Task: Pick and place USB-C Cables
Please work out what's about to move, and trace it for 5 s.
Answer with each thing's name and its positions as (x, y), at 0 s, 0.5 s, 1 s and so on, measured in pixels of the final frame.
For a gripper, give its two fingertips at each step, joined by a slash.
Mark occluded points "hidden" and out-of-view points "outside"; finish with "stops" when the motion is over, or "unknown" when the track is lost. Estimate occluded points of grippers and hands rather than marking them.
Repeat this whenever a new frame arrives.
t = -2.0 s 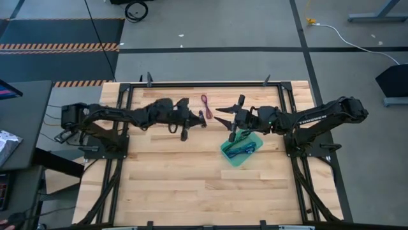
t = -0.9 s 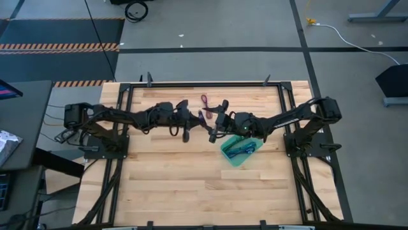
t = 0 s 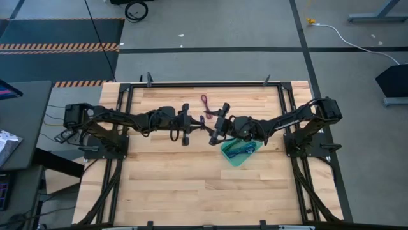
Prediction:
purple coiled cable: (202, 123) (202, 125) (207, 120) (219, 128) (231, 137) (236, 143) (238, 147) stops
robot's left gripper: (204, 126)/(204, 128) (204, 127)/(204, 129) (196, 123)/(196, 126) (193, 122)/(193, 125) (192, 124)/(193, 126) (192, 124)/(192, 126) (192, 124)/(192, 126) (191, 118)/(192, 120) (189, 107)/(190, 111) (187, 100)/(189, 104) (198, 102)/(198, 106)
robot's right gripper: (199, 121)/(204, 110) (201, 119)/(202, 118) (205, 118)/(205, 117) (217, 131)/(216, 130) (226, 134)/(226, 133) (231, 142)/(231, 141) (236, 144)/(236, 143) (233, 149)/(232, 147) (237, 146)/(236, 138) (222, 139)/(221, 130) (218, 123)/(220, 114)

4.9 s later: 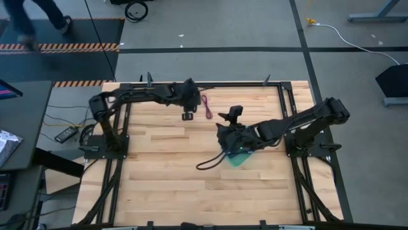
robot's left gripper: (195, 102)/(195, 107) (201, 99)/(200, 102) (204, 97)/(203, 100) (190, 98)/(190, 99) (189, 95)/(189, 95) (185, 97)/(185, 97) (184, 103)/(184, 103) (188, 107)/(188, 108) (189, 111)/(189, 111) (189, 112)/(189, 112) (190, 114)/(190, 115)
robot's right gripper: (216, 124)/(218, 114) (224, 121)/(228, 110) (225, 118)/(229, 107) (225, 124)/(228, 114) (215, 111)/(219, 103) (206, 111)/(209, 104) (205, 109)/(210, 103) (206, 114)/(210, 108) (211, 117)/(211, 117) (218, 119)/(218, 118) (237, 129)/(237, 129)

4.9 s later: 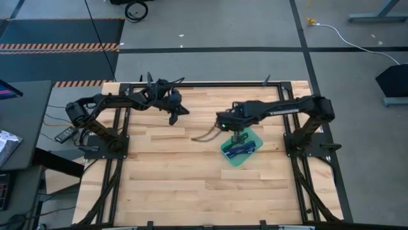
purple coiled cable: (239, 149) (239, 149) (239, 149) (240, 149) (240, 149) (239, 148) (231, 146) (219, 144) (209, 141) (205, 140) (205, 140)
red coiled cable: hidden hidden hidden hidden (244, 147) (243, 146) (235, 146) (221, 145) (210, 144) (206, 144) (207, 144)
teal plastic container with cables: (242, 146) (242, 146) (242, 146) (242, 146) (242, 145) (242, 145) (233, 143) (220, 140) (210, 138) (205, 137) (206, 137)
robot's left gripper: (189, 113)/(189, 114) (193, 120)/(193, 120) (194, 120)/(194, 121) (194, 121)/(194, 121) (193, 122)/(193, 122) (193, 122)/(193, 123) (193, 122)/(193, 122) (193, 121)/(192, 122) (186, 119)/(186, 119) (183, 119)/(183, 120) (183, 119)/(183, 120)
robot's right gripper: (233, 125)/(233, 124) (245, 144)/(244, 144) (248, 144)/(248, 142) (240, 143)/(238, 135) (234, 136)/(233, 129) (236, 138)/(234, 131) (233, 134)/(233, 134) (221, 131)/(221, 131) (209, 127)/(209, 127) stops

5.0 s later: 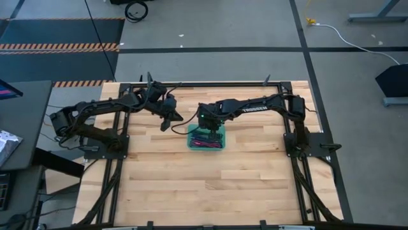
robot's left gripper: (183, 119)/(183, 120) (183, 120)/(183, 120) (183, 120)/(183, 120) (183, 120)/(183, 120) (183, 120)/(183, 120) (183, 120)/(183, 120) (183, 120)/(183, 120) (185, 116)/(185, 116) (173, 111)/(173, 111) (168, 125)/(168, 125) (164, 133)/(164, 133)
robot's right gripper: (210, 127)/(210, 127) (213, 131)/(213, 127) (214, 126)/(213, 120) (220, 128)/(220, 122) (220, 126)/(220, 120) (219, 130)/(219, 124) (220, 127)/(219, 121) (214, 126)/(214, 119) (222, 122)/(223, 116) (244, 134)/(246, 129) (252, 144)/(253, 138)

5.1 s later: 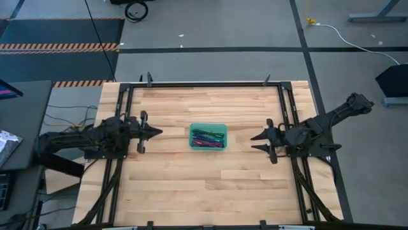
robot's left gripper: (163, 131)/(163, 132) (160, 132)/(160, 132) (160, 135)/(160, 135) (161, 142)/(161, 142) (159, 145)/(159, 145) (162, 139)/(162, 139) stops

